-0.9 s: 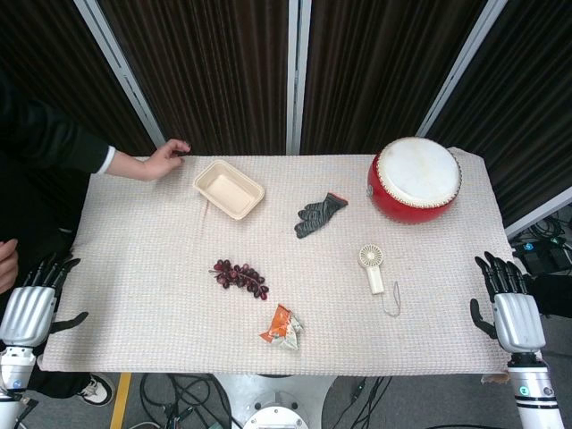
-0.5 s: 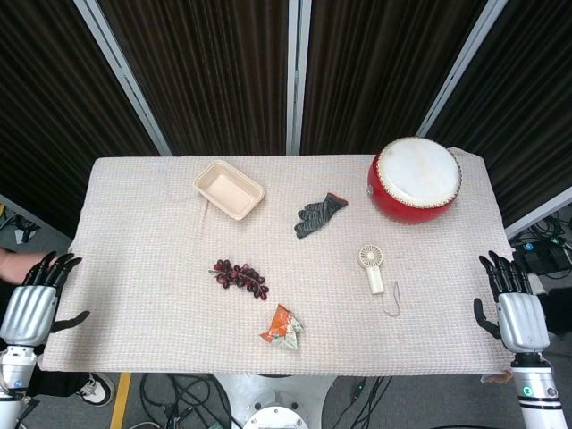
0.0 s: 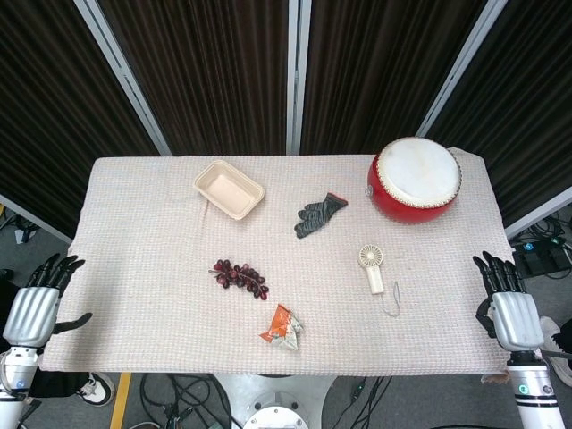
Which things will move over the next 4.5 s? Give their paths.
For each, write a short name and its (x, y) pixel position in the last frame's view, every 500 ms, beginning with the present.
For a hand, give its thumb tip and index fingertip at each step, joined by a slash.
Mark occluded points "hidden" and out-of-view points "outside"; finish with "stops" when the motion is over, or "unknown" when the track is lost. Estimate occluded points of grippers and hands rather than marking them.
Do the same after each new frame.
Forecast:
left robot hand: (92, 314)/(85, 260) (88, 315)/(81, 263) (85, 315)/(77, 263) (81, 315)/(72, 262) (80, 314)/(71, 262) (80, 314)/(71, 261) (80, 314)/(71, 261) (81, 313)/(72, 260) (84, 311)/(76, 258) (88, 313)/(80, 259)
right robot hand: (486, 300)/(474, 256) (450, 298)/(435, 256) (417, 290)/(401, 259) (396, 293)/(377, 268) (394, 294)/(375, 268) (393, 294)/(374, 267) (392, 295)/(374, 267) (395, 293)/(377, 268) (417, 273)/(402, 241) (456, 308)/(459, 259)

